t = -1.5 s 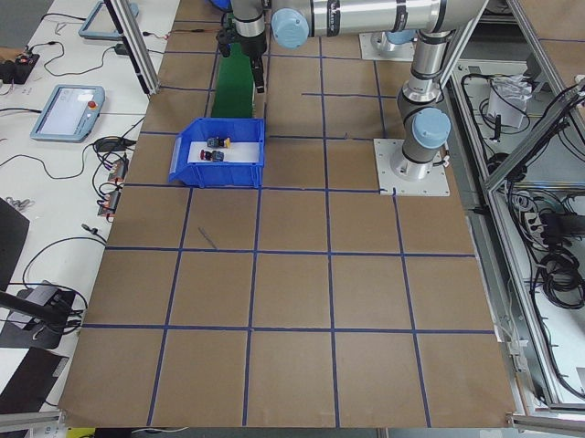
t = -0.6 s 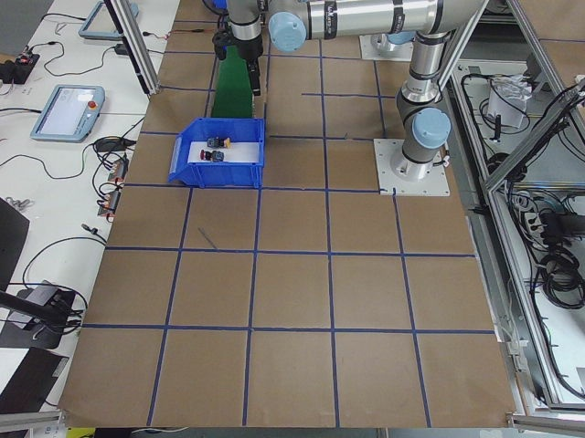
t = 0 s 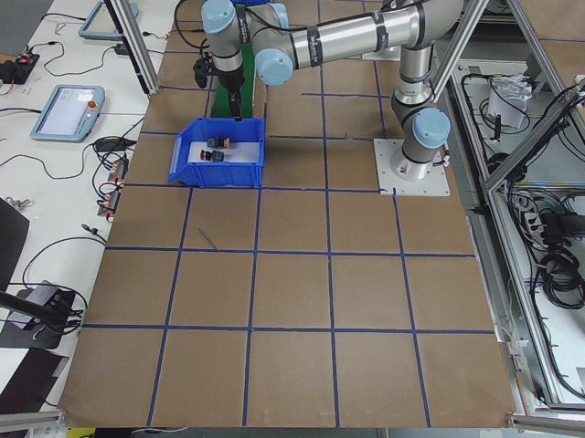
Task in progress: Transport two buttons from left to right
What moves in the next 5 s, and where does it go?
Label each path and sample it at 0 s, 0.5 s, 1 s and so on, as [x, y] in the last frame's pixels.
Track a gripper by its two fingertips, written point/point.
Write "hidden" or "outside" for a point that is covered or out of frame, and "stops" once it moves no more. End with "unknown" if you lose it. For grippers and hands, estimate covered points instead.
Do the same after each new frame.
red push button: [212, 156] [212, 156] [212, 156] [212, 156] [212, 156] [211, 155] [209, 150] [206, 145] [208, 127] [212, 104] [216, 86]
robot's left gripper: [239, 120]/[238, 100] [217, 141]/[218, 121] [213, 151]/[213, 137] [213, 156]/[214, 141] [213, 159]/[214, 144] [216, 163]/[217, 149] [216, 161]/[217, 153] [212, 155]/[213, 147] [209, 127]/[209, 118] [216, 94]/[216, 85] [220, 93]/[220, 85]

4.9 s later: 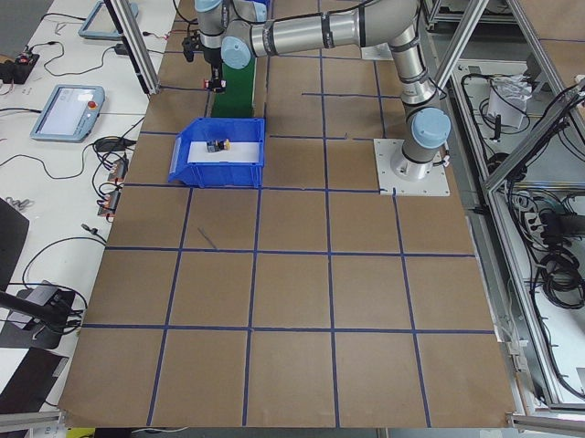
red push button: [215, 85] [221, 91] [227, 96] [230, 99] hidden hidden hidden hidden hidden hidden hidden
robot's left gripper: [219, 92]/[218, 84] [226, 96]/[225, 89] [233, 100]/[233, 93] [228, 103]/[227, 87] [207, 112]/[210, 93] [198, 129]/[207, 109] [195, 135]/[212, 119] [193, 140]/[215, 129] [195, 145]/[218, 136] [199, 146]/[222, 138] [202, 147]/[224, 138]

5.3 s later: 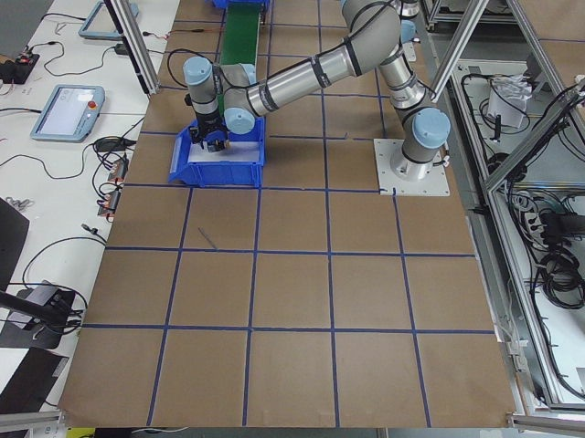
robot's right gripper: outside outside outside [264, 3]/outside [251, 22]/[249, 10] [241, 32]/[238, 20] [238, 43]/[235, 30] [238, 50]/[234, 38] [240, 56]/[236, 44] [242, 60]/[238, 48] [243, 62]/[239, 49]

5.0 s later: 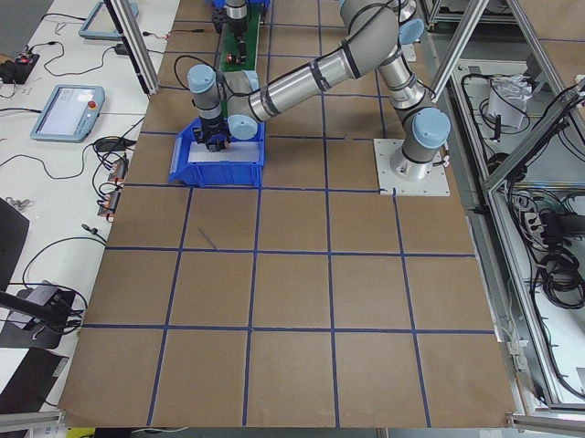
red push button: [236, 58] [236, 57] [235, 45] [235, 31] hidden hidden hidden hidden hidden hidden hidden
yellow push button: [218, 145] [218, 145] [218, 138] [218, 129] [225, 110] [235, 85] [231, 89] [227, 94] [228, 95] [230, 96] [232, 96]
robot's left gripper: [208, 147]/[229, 142] [209, 147]/[227, 142] [207, 147]/[226, 142] [206, 135]/[227, 130] [216, 113]/[237, 106] [225, 90]/[242, 81] [223, 93]/[237, 80] [221, 101]/[233, 88] [221, 103]/[233, 89] [217, 100]/[231, 85] [213, 99]/[227, 83]
robot's right gripper: [243, 62]/[239, 49] [244, 61]/[241, 50] [245, 57]/[244, 51] [241, 40]/[240, 35] [243, 9]/[241, 4] outside outside outside outside outside outside

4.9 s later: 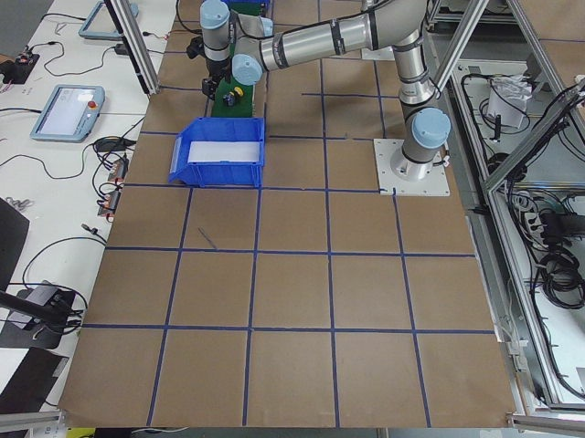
yellow push button: [232, 97] [233, 95] [233, 93] [233, 91] [234, 87] [234, 85] [234, 83] [234, 81] [235, 78] [235, 75] [235, 73]
robot's left gripper: [213, 99]/[227, 83] [221, 96]/[235, 78] [239, 97]/[250, 77] [255, 100]/[261, 77] [266, 94]/[265, 72] [270, 94]/[266, 75] [264, 90]/[260, 72] [262, 90]/[258, 72] [257, 93]/[257, 75] [253, 98]/[256, 80] [256, 88]/[260, 70]
robot's right gripper: outside outside outside outside outside outside outside outside outside outside [247, 0]/outside

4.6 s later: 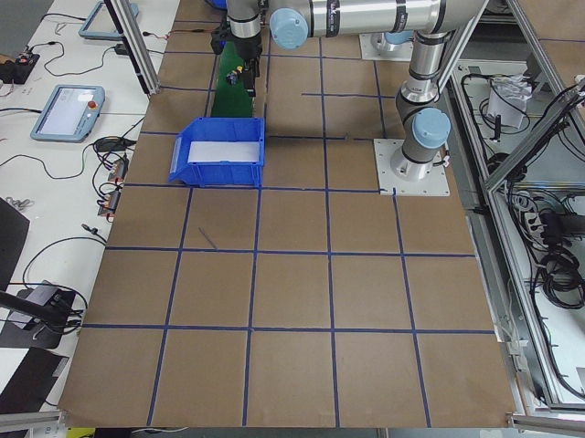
yellow push button: [235, 75] [235, 73] [236, 71] [236, 69] [236, 67] [237, 65] [237, 62] [237, 60] [237, 59] [238, 57] [237, 35]
robot's left gripper: [253, 97]/[256, 79] [258, 85]/[263, 67] [268, 82]/[272, 64] [297, 82]/[301, 65] [305, 82]/[310, 66] [306, 88]/[310, 71] [307, 95]/[312, 83] stops
robot's right gripper: outside [248, 3]/outside [251, 7]/outside [251, 22]/[242, 10] [244, 38]/[235, 26] [240, 48]/[230, 36] [235, 58]/[227, 46] [236, 63]/[228, 51] [238, 64]/[230, 53] [239, 62]/[234, 56] [239, 54]/[235, 50]

